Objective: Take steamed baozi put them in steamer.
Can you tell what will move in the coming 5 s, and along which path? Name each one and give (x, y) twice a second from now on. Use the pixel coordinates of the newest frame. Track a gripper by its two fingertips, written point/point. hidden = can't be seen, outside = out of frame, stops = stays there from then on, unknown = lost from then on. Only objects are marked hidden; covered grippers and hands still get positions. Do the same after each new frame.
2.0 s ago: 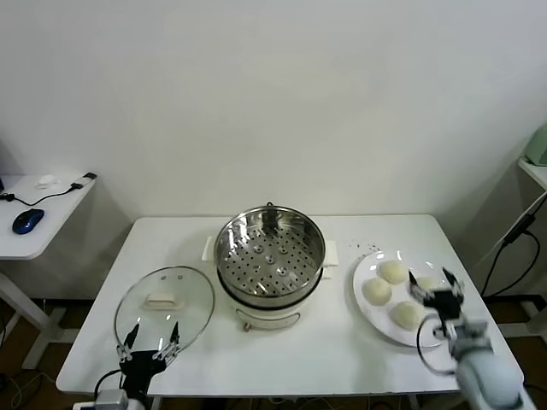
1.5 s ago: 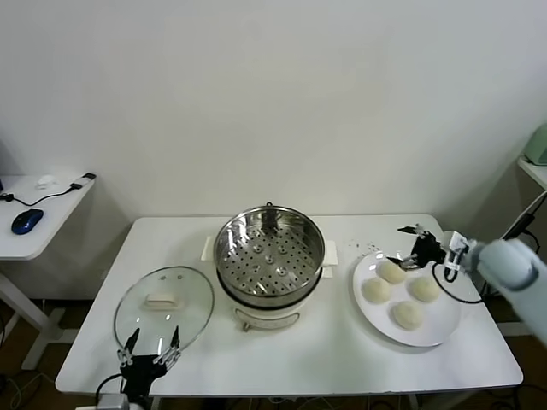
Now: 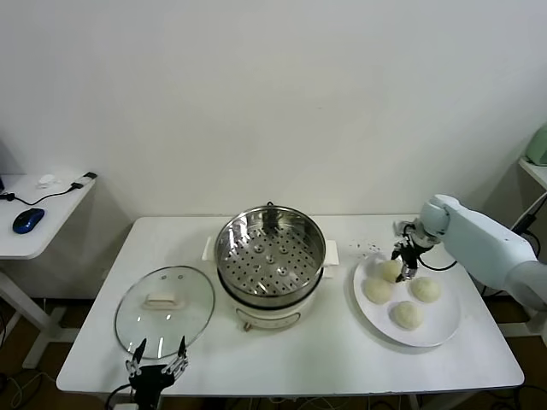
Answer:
white baozi: (393, 272) (381, 242) (307, 222) (279, 227) (272, 234) stops
white baozi: (377, 290) (377, 290) (377, 290) (377, 290) (377, 290) (377, 290) (377, 290) (377, 290) (377, 290) (377, 290) (376, 276)
robot's left gripper: (146, 339)/(184, 336) (153, 337)/(191, 335) (160, 335)/(198, 334) (167, 337)/(204, 336) (167, 334)/(204, 334) (159, 329)/(197, 329) (158, 325)/(196, 324) (155, 325)/(193, 324) stops
robot's right gripper: (394, 262)/(398, 281) (363, 212)/(370, 229) (284, 212)/(304, 223) (267, 226)/(286, 231) (259, 226)/(287, 235) (292, 193)/(324, 206) (369, 230)/(394, 258) (389, 262)/(398, 291) (378, 273)/(383, 301) (377, 278)/(381, 301) (374, 257)/(380, 277)

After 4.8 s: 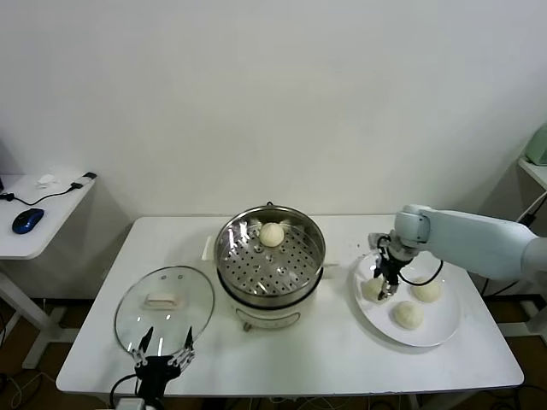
white baozi: (377, 290) (350, 239) (288, 224) (253, 243) (245, 256) stops
white baozi: (408, 314) (408, 314) (408, 314) (408, 314) (408, 314) (408, 314) (408, 314) (408, 314) (408, 314) (394, 282) (355, 242)
robot's left gripper: (153, 327)/(191, 327) (155, 321)/(193, 320) (157, 314)/(195, 314) (156, 312)/(194, 312) (157, 312)/(195, 312) (155, 309)/(193, 308) (153, 311)/(191, 310) (152, 317)/(191, 316) (153, 318)/(192, 317) (153, 317)/(192, 316) (155, 313)/(195, 313)
robot's right gripper: (377, 276)/(382, 296) (349, 211)/(355, 232) (265, 214)/(271, 237) (249, 240)/(253, 262) (243, 239)/(248, 267) (310, 208)/(321, 237) (398, 262)/(409, 293) (410, 293)/(419, 324) (409, 302)/(415, 328) (400, 272)/(408, 296) (313, 206)/(333, 225)

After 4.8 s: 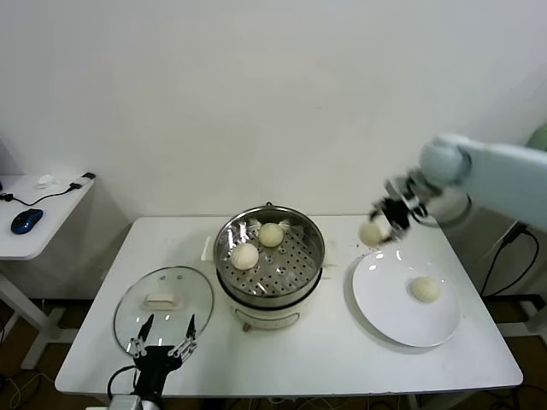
white baozi: (373, 234) (328, 253) (283, 272) (264, 281) stops
white baozi: (425, 289) (425, 289) (425, 289) (425, 289) (425, 289) (425, 289) (425, 289) (407, 262) (389, 236) (318, 225) (301, 247)
robot's right gripper: (356, 212)/(369, 234) (274, 236)/(300, 248) (254, 272)/(280, 278) (250, 266)/(283, 274) (346, 212)/(373, 234) (420, 249)/(435, 278) (430, 274)/(439, 302) (426, 278)/(432, 301) (392, 232)/(398, 254) (308, 209)/(312, 234) (303, 239)/(306, 263)

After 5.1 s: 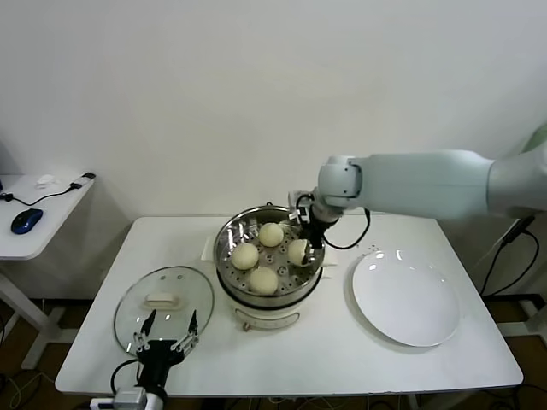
glass lid with white handle: (164, 312) (164, 312) (164, 312) (164, 312) (164, 312) (164, 312) (164, 312) (164, 312) (164, 312) (161, 310) (148, 294)
robot's left gripper: (155, 310)/(194, 310) (154, 309)/(193, 309) (151, 302)/(191, 302) (151, 289)/(190, 291) (138, 279)/(178, 283) (130, 287)/(160, 302) (139, 294)/(154, 310) (149, 286)/(159, 303) (153, 287)/(157, 298) (156, 292)/(157, 294) (137, 273)/(138, 275)
robot's right gripper: (302, 243)/(305, 266) (296, 239)/(299, 269) (295, 185)/(289, 215) (365, 164)/(342, 186) (413, 230)/(384, 240) (423, 298)/(391, 303) (428, 319)/(394, 322) (430, 323)/(395, 325) (429, 325)/(395, 327) (429, 323)/(394, 325) (433, 319)/(398, 322)

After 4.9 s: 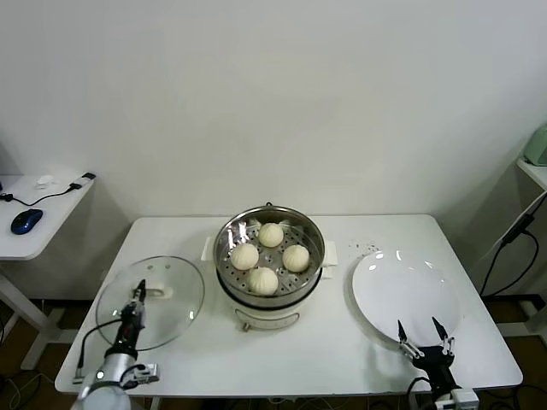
glass lid with white handle: (150, 302) (138, 261) (204, 250) (256, 248) (270, 250) stops
robot's left gripper: (145, 280)/(145, 282) (125, 235)/(126, 237) (193, 221)/(195, 223) (249, 222)/(250, 224) (263, 223)/(264, 225) (262, 225)/(263, 227) (261, 219)/(264, 231) (251, 215)/(268, 239) (171, 231)/(209, 245) (146, 275)/(181, 276) unknown
robot's right gripper: (432, 320)/(397, 323) (434, 314)/(399, 317) (431, 311)/(396, 315) (435, 314)/(400, 317) (441, 316)/(405, 317) (440, 316)/(404, 318) (436, 312)/(401, 315) (436, 307)/(400, 309) (432, 302)/(397, 304) (430, 303)/(395, 304) unknown

